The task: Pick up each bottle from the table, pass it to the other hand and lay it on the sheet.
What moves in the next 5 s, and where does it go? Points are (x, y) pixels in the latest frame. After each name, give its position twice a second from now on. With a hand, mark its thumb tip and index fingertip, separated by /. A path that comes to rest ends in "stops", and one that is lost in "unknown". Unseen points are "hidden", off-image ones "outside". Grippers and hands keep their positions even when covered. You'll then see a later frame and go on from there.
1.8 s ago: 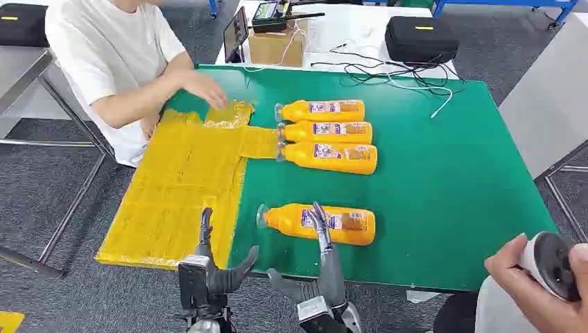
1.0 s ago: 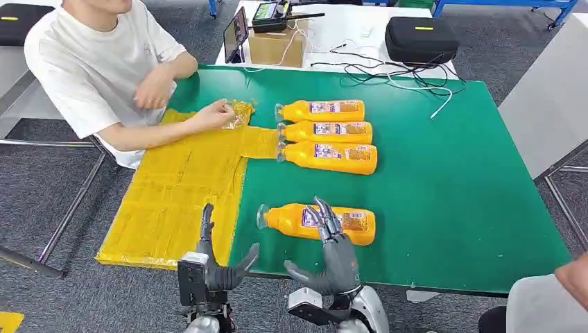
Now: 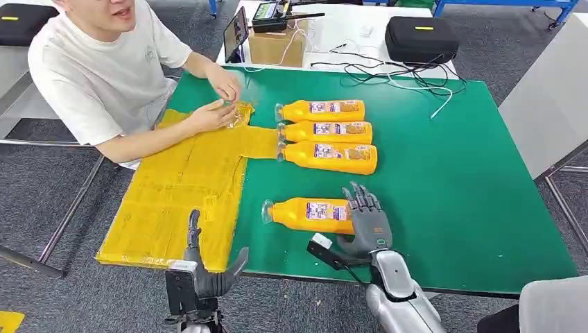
orange detergent bottle: (322, 215) (317, 211) (313, 207) (310, 201) (300, 197) (246, 226) (204, 247) (196, 241) (195, 226) (208, 220) (215, 213)
left robot hand: (245, 248)/(196, 211) (242, 247)/(193, 209) (240, 246)/(190, 208) (241, 247)/(195, 209) (255, 255)/(220, 213) (265, 261)/(237, 209) (253, 259)/(229, 207) (241, 251)/(207, 214) (234, 239)/(183, 227) (220, 235)/(188, 212) (212, 230)/(202, 189)
right robot hand: (337, 238)/(345, 189) (334, 234)/(341, 190) (331, 229)/(338, 192) (331, 227)/(337, 190) (325, 230)/(330, 187) (283, 258)/(279, 210) (254, 279)/(238, 225) (248, 286)/(232, 231) (247, 295)/(235, 242) (257, 304)/(244, 246) (271, 302)/(256, 239)

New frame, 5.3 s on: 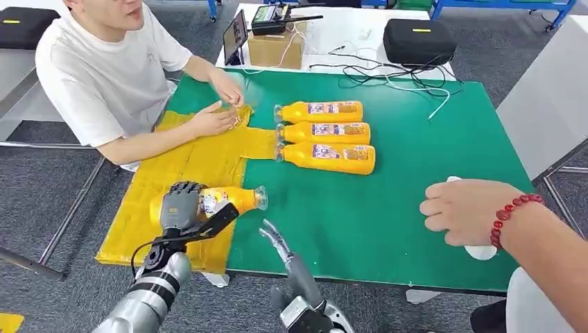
orange detergent bottle: (207, 203) (213, 198) (220, 210) (224, 210) (179, 199) (177, 180) (177, 163) (182, 149) (191, 132) stops
orange detergent bottle: (328, 157) (327, 159) (327, 158) (328, 156) (328, 156) (326, 180) (324, 206) (322, 215) (320, 214) (321, 197) (297, 199)
white and black handheld controller: (471, 218) (528, 175) hidden hidden hidden hidden hidden (582, 85) (562, 95) (565, 108) (574, 93)
left robot hand: (217, 219)/(200, 184) (219, 213)/(210, 174) (244, 235)/(226, 182) (229, 198)/(175, 141) (210, 227)/(147, 174) (214, 227)/(148, 178) (217, 226)/(150, 181) (216, 224)/(147, 182) (220, 219)/(153, 176) (221, 219)/(156, 176) (213, 221)/(158, 196)
right robot hand: (275, 293)/(260, 229) (292, 270)/(280, 215) (298, 269)/(287, 212) (273, 288)/(278, 213) (335, 269)/(336, 215) (350, 255)/(352, 206) (360, 246)/(362, 197) (361, 240)/(358, 194) (340, 235)/(340, 187) (336, 215)/(340, 185) (322, 221)/(322, 191)
human hand (seated person's right) on the left: (221, 102)/(236, 111) (222, 103)/(237, 112) (219, 101)/(235, 110) (204, 184)/(208, 196) (143, 184)/(134, 207) (217, 188)/(212, 210) (295, 198)/(295, 218) (318, 176)/(318, 193) (166, 122)/(171, 135) (131, 144)/(137, 155) (141, 150)/(141, 160)
human hand (seated person's left) on the right: (226, 98)/(236, 105) (227, 99)/(236, 107) (220, 95)/(230, 101) (160, 99)/(164, 110) (144, 102)/(147, 112) (151, 114)/(154, 124) (159, 126)/(162, 136) (158, 129)/(170, 139) (159, 116)/(171, 125) (122, 132)/(130, 141) (134, 136)/(141, 146)
human hand with red bracelet: (464, 181)/(429, 190) (542, 152)/(487, 154) (581, 75)/(542, 106) outside outside outside outside (586, 81)/(565, 72) (554, 111)/(538, 88) (558, 123)/(539, 103) (586, 98)/(548, 96)

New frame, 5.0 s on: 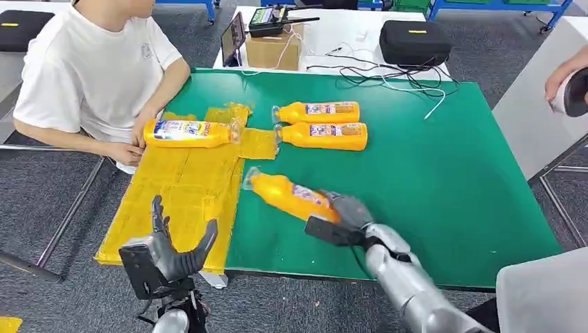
orange detergent bottle: (297, 199) (277, 183) (252, 190) (235, 201) (219, 212) (207, 216) (216, 193) (196, 201) (208, 186) (224, 192) (228, 195)
orange detergent bottle: (322, 136) (325, 133) (325, 133) (325, 133) (325, 133) (325, 133) (325, 133) (325, 133) (336, 138) (344, 208) (333, 224)
white and black handheld controller: (574, 93) hidden hidden hidden hidden hidden (492, 213) (461, 204) (481, 198) (513, 175) hidden
left robot hand: (213, 221)/(158, 196) (236, 224)/(193, 186) (269, 258)/(235, 202) (259, 252)/(229, 201) (249, 246)/(222, 200) (240, 236)/(213, 197) (233, 212)/(191, 182) (210, 219)/(188, 183) (219, 204)/(202, 168) (241, 197)/(222, 163) (229, 188)/(213, 159)
right robot hand: (322, 221)/(322, 191) (294, 223)/(301, 177) (267, 234)/(278, 182) (258, 249)/(261, 191) (248, 264)/(244, 200) (247, 278)/(236, 210) (276, 289)/(266, 224) (288, 275)/(275, 222) (286, 272)/(271, 218) (296, 265)/(281, 214) (292, 270)/(276, 213)
human hand (seated person's right) on the left: (141, 150)/(141, 160) (134, 141)/(134, 151) (137, 145)/(140, 155) (137, 146)/(140, 155) (136, 146)/(140, 155) (135, 143)/(139, 151) (130, 125)/(131, 134) (184, 99)/(192, 81) (317, 124)/(334, 126) (326, 170)/(331, 189) (273, 143)/(284, 155)
human hand (seated person's left) on the right: (134, 136)/(141, 146) (130, 136)/(137, 146) (131, 137)/(138, 148) (126, 133)/(133, 144) (121, 129)/(127, 140) (116, 124)/(123, 135) (114, 117)/(125, 128) (154, 106)/(159, 114) (156, 112)/(160, 121) outside (149, 115)/(153, 123)
human hand with red bracelet: (586, 98)/(548, 96) outside outside outside outside outside (498, 185)/(454, 200) (474, 175)/(430, 194) (495, 166)/(450, 190) (536, 145)/(479, 166) outside

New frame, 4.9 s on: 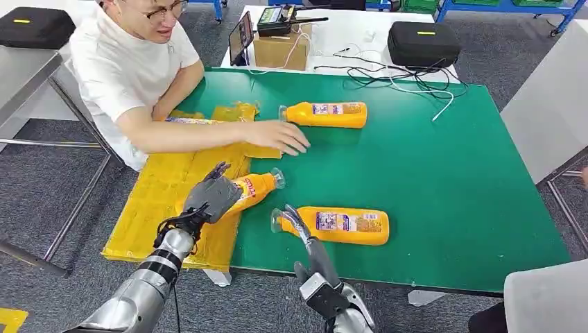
orange detergent bottle: (229, 195) (223, 197) (182, 166) (185, 148) stops
orange detergent bottle: (334, 224) (331, 224) (331, 224) (330, 224) (328, 204) (320, 183) (349, 151) (311, 162) (253, 211) (240, 220) (241, 218)
left robot hand: (240, 191)/(226, 164) (186, 173)/(162, 138) (156, 190)/(102, 153) (193, 197)/(126, 153) (216, 198)/(160, 148) (224, 208)/(172, 164) (238, 222)/(188, 182) (261, 239)/(219, 188) (267, 249)/(225, 205) (264, 251)/(221, 216) (264, 243)/(221, 213)
right robot hand: (298, 263)/(278, 212) (269, 297)/(267, 217) (322, 254)/(324, 200) (338, 241)/(346, 196) (338, 220)/(346, 189) (332, 210)/(340, 177) (341, 188)/(370, 153) (309, 206)/(336, 160) (265, 263)/(275, 203) (258, 273)/(261, 213) (263, 275)/(264, 214)
human hand (seated person's right) on the left: (299, 134)/(310, 146) (170, 179)/(179, 191) (147, 150)/(153, 166) (146, 131)/(157, 145) (122, 150)/(136, 161) (124, 147)/(128, 154) (127, 143)/(126, 150) (127, 143)/(127, 149) (127, 143)/(130, 148) (128, 136)/(133, 142) (125, 135)/(132, 141)
human hand (seated person's left) on the right: (153, 114)/(155, 122) (137, 120)/(141, 128) (142, 121)/(160, 125) (142, 120)/(159, 122) (129, 115)/(138, 121) (134, 124)/(137, 134) stops

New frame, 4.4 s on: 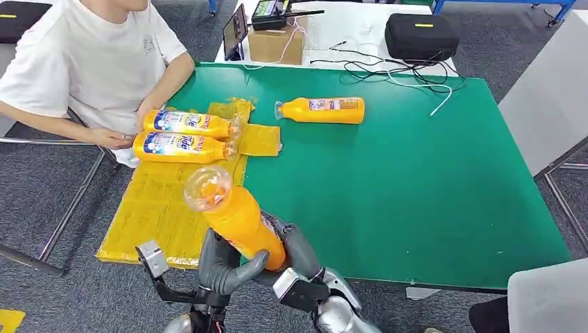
orange detergent bottle: (240, 221) (241, 219) (242, 217) (243, 213) (241, 197) (221, 192) stops
orange detergent bottle: (322, 111) (322, 111) (322, 111) (322, 111) (322, 111) (322, 111) (326, 114) (333, 117) (332, 190) (331, 220) (331, 220)
white and black handheld controller: hidden hidden hidden (540, 184) (474, 196) (470, 206) (513, 167) (565, 115) (573, 83) hidden hidden
left robot hand: (265, 253)/(220, 216) (264, 244)/(221, 213) (263, 236)/(221, 210) (262, 229)/(221, 204) (245, 213)/(224, 182) (232, 205)/(220, 173) (230, 207)/(221, 167) (230, 210)/(223, 160) (230, 210)/(223, 160) (244, 191)/(222, 142) (265, 168)/(221, 118)
right robot hand: (257, 273)/(261, 212) (262, 275)/(264, 214) (267, 276)/(266, 216) (279, 274)/(273, 217) (304, 262)/(291, 212) (306, 257)/(291, 207) (308, 255)/(293, 205) (311, 253)/(296, 204) (311, 253)/(296, 204) (308, 253)/(296, 205) (303, 255)/(296, 205)
human hand (seated person's right) on the left: (129, 136)/(133, 142) (125, 135)/(133, 141) (122, 134)/(132, 140) (119, 132)/(132, 139) (116, 129)/(132, 138) (111, 110)/(123, 129) (202, 107)/(216, 119) (317, 109)/(335, 109) (317, 172)/(327, 185) (269, 170)/(276, 183) (195, 136)/(202, 143)
human hand (seated person's left) on the right: (138, 124)/(139, 134) (136, 125)/(137, 135) (135, 126)/(135, 136) (134, 126)/(135, 137) (133, 127)/(135, 137) (132, 126)/(134, 136) (140, 120)/(142, 130) (151, 112)/(153, 121) outside outside (144, 117)/(148, 125)
human hand with red bracelet: outside outside outside (555, 159)/(506, 170) (477, 164)/(437, 172) (469, 172)/(431, 180) (521, 140)/(479, 145) (584, 99)/(537, 99) (586, 74)/(551, 65) (586, 60)/(561, 59) (585, 53)/(566, 70)

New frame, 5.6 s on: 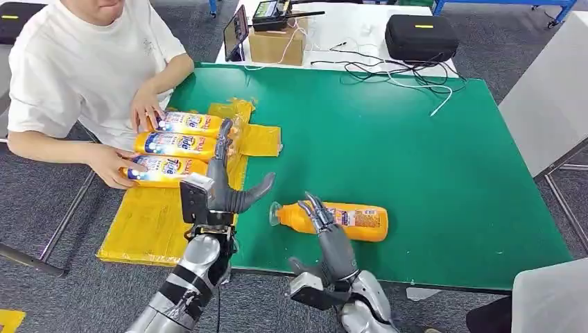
orange detergent bottle: (331, 220) (331, 220) (331, 216) (331, 207) (331, 198) (324, 193) (306, 194) (275, 208) (234, 236) (229, 236) (238, 236)
left robot hand: (272, 174)/(227, 120) (300, 248)/(267, 187) (303, 258)/(273, 191) (298, 256)/(266, 192) (292, 255)/(259, 192) (284, 254)/(253, 194) (272, 253)/(248, 197) (261, 252)/(242, 198) (253, 250)/(234, 197) (250, 250)/(233, 204) (257, 250)/(230, 208)
right robot hand: (292, 259)/(300, 201) (350, 238)/(359, 188) (350, 239)/(356, 192) (346, 230)/(353, 189) (342, 221)/(350, 186) (332, 218)/(342, 185) (314, 226)/(326, 186) (290, 245)/(296, 197) (262, 274)/(253, 218) (253, 275)/(245, 217) (253, 279)/(253, 213)
human hand (seated person's right) on the left: (138, 155)/(147, 168) (97, 96)/(119, 111) (99, 75)/(124, 93) (103, 75)/(127, 94) (107, 76)/(130, 95) stops
human hand (seated person's left) on the right: (134, 126)/(154, 127) (118, 92)/(125, 103) (121, 81)/(130, 96) (124, 82)/(133, 96) (128, 84)/(136, 97) (129, 85)/(137, 97) (127, 85)/(136, 97) (126, 85)/(135, 98) (126, 87)/(134, 100) stops

